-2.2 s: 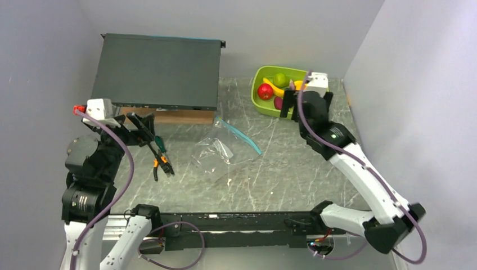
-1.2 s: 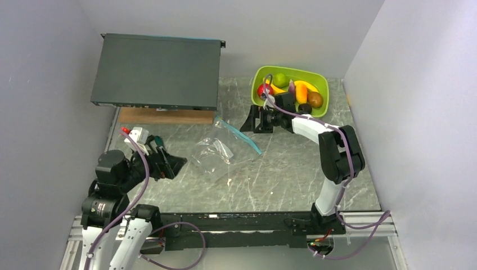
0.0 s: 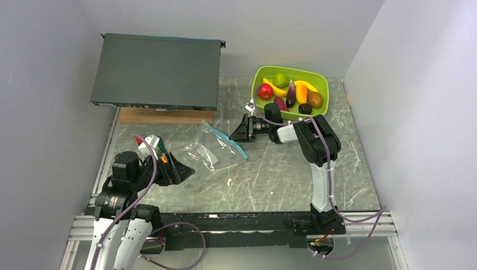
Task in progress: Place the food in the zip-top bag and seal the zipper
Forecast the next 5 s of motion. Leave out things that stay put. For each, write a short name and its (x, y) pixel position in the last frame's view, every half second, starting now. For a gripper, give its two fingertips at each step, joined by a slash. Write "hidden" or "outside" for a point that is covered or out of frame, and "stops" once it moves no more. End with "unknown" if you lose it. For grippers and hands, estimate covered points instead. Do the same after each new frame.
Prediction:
clear zip-top bag with blue zipper: (213, 151) (220, 149) (226, 147) (232, 145) (233, 147) (212, 152) (204, 152) (200, 153) stops
robot's left gripper: (179, 171)/(193, 170) (180, 171)/(194, 170) (180, 168)/(194, 168) (198, 173)/(211, 171) (210, 163)/(222, 161) (204, 165)/(210, 162) (201, 165)/(205, 162) (196, 167)/(202, 163) (196, 167)/(204, 163) (195, 167)/(204, 162) (194, 166)/(200, 163)
robot's right gripper: (229, 138)/(231, 140) (220, 146)/(222, 148) (224, 146)/(224, 146) (246, 138)/(246, 138) (234, 158)/(234, 157) (216, 171)/(216, 171) (209, 170)/(209, 170) (204, 173)/(204, 173) stops

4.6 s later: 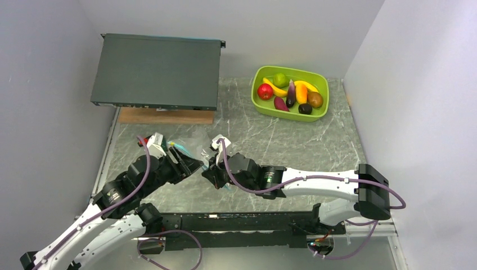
clear zip-top bag with blue zipper: (198, 154) (198, 154) (198, 154) (199, 156) (200, 160) (199, 162) (197, 163) (194, 163) (194, 163) (195, 168) (197, 172)
robot's left gripper: (193, 167)/(202, 162) (195, 167)/(200, 164) (198, 165)/(202, 163) (201, 165)/(201, 165) (197, 167)/(197, 167) (196, 167)/(196, 167) (193, 169)/(193, 169) (180, 173)/(191, 167) (180, 171)/(190, 166) (174, 154)/(174, 154) (204, 159)/(204, 159)
robot's right gripper: (202, 173)/(202, 173) (202, 172)/(202, 172) (202, 172)/(202, 171) (202, 173)/(202, 173) (199, 172)/(205, 167) (199, 167)/(207, 159) (200, 165)/(200, 165) (194, 166)/(194, 166) (193, 165)/(193, 165) (190, 159)/(190, 159) (208, 163)/(208, 163)

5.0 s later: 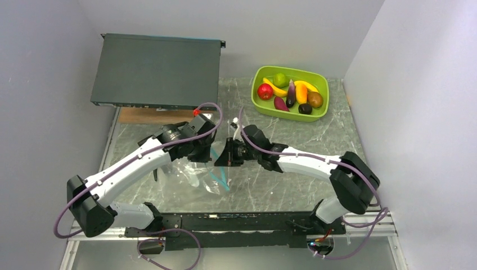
clear zip-top bag with blue zipper: (197, 172) (202, 170) (200, 170) (203, 172) (206, 173) (207, 174) (206, 174) (206, 174) (207, 171) (213, 167) (216, 164)
purple-red sweet potato: (281, 104) (281, 104) hidden (281, 104) (281, 104) (281, 105) (282, 103) (274, 112) (252, 138) (237, 150) (230, 153)
robot's left gripper: (207, 159)/(207, 159) (213, 161)/(213, 161) (215, 160)/(215, 160) (222, 163)/(222, 163) (231, 166)/(231, 166) (231, 166)/(231, 166) (230, 167)/(230, 167) (229, 167)/(229, 167) (228, 162)/(228, 162) (225, 159)/(225, 159) (222, 156)/(222, 156)
robot's right gripper: (215, 164)/(215, 164) (226, 157)/(234, 157) (251, 110)/(267, 114) (266, 92)/(285, 96) (270, 101)/(288, 101) (270, 106)/(286, 106) (276, 101)/(283, 101) (275, 95)/(284, 96) (242, 139)/(245, 140) (235, 138)/(234, 137) (224, 148)/(224, 146)

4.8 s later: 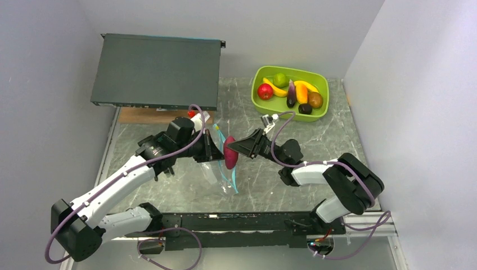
clear zip-top bag with blue zipper: (216, 164) (215, 164) (213, 164) (215, 162) (220, 160) (211, 163) (213, 163) (213, 164) (209, 164) (202, 167) (198, 169)
purple-red sweet potato: (231, 152) (228, 156) (226, 160) (226, 163) (229, 165) (217, 173) (219, 170) (217, 175) (212, 179) (199, 187) (196, 191)
robot's left gripper: (223, 157)/(223, 157) (220, 156)/(220, 156) (219, 156)/(219, 156) (214, 155)/(214, 155) (215, 152)/(215, 152) (215, 154)/(215, 154) (217, 158)/(217, 158) (218, 155)/(218, 155) (216, 154)/(216, 154) (214, 153)/(214, 153) (212, 157)/(212, 157)
robot's right gripper: (226, 145)/(226, 145) (223, 153)/(224, 148) (222, 154)/(224, 150) (217, 155)/(222, 152) (222, 158)/(230, 155) (208, 169)/(214, 167) (209, 158)/(216, 161) (209, 164)/(222, 166) (209, 167)/(214, 168) (211, 164)/(216, 164) (237, 133)/(244, 133)

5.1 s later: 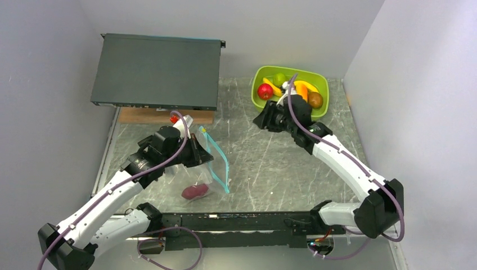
dark round fruit: hidden hidden hidden (305, 109) (304, 107) (300, 99) (271, 118) (241, 145) (225, 160) (218, 163) (209, 169)
robot's right gripper: (254, 121)/(263, 122) (283, 102)/(298, 107) (295, 101)/(312, 106) (296, 108)/(314, 112) (299, 105)/(310, 108) (300, 88)/(312, 92) (264, 112)/(270, 116) (232, 147)/(234, 146) (217, 164)/(221, 159) (211, 161)/(218, 155) (202, 169)/(206, 164)

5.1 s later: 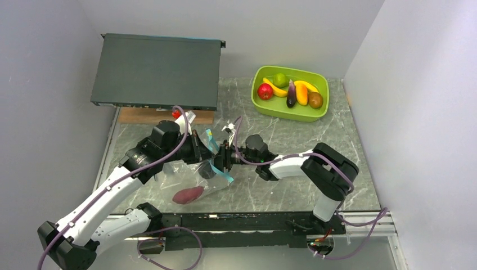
clear zip-top bag with blue zipper: (196, 171) (197, 169) (202, 170) (209, 170) (216, 170) (226, 165) (225, 164) (221, 163) (214, 160) (207, 157) (212, 166)
purple-red sweet potato: (188, 195) (193, 194) (200, 195) (209, 195) (218, 195) (232, 187) (233, 186) (229, 185) (218, 180) (207, 175) (213, 189)
dark round fruit: (207, 170) (202, 168) (203, 179) (204, 180) (205, 180) (219, 174) (221, 172) (219, 171) (210, 165) (201, 160) (200, 177)
robot's left gripper: (214, 156)/(214, 156) (212, 154)/(212, 154) (212, 156)/(212, 156) (211, 157)/(211, 157) (209, 158)/(209, 158) (211, 158)/(211, 158) (210, 158)/(210, 158) (205, 157)/(205, 157) (206, 153)/(206, 153) (202, 151)/(202, 151) (210, 157)/(210, 157)
robot's right gripper: (201, 169)/(205, 165) (197, 160)/(199, 159) (197, 163)/(203, 160) (200, 164)/(206, 162) (216, 155)/(216, 155) (212, 144)/(213, 143) (203, 144)/(203, 144) (243, 100)/(243, 100) (257, 81)/(276, 85) (257, 92)/(273, 95) (260, 90)/(271, 91)

